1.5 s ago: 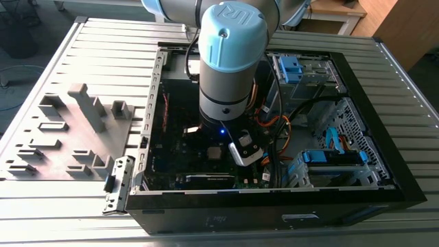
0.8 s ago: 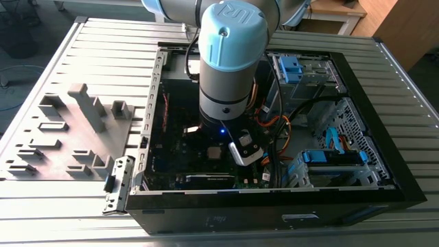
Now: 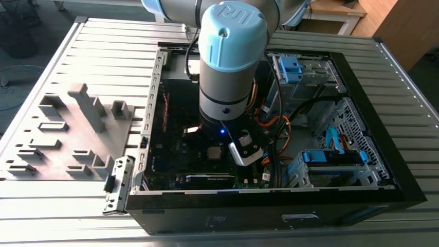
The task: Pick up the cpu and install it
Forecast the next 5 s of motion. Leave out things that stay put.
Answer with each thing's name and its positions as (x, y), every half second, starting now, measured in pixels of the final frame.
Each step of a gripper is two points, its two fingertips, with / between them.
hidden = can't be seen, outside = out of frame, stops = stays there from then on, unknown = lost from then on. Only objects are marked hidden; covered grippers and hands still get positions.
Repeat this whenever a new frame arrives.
gripper: (226, 155)/(210, 156) (226, 155)/(210, 156) (227, 155)/(209, 156) (230, 155)/(206, 156) stops

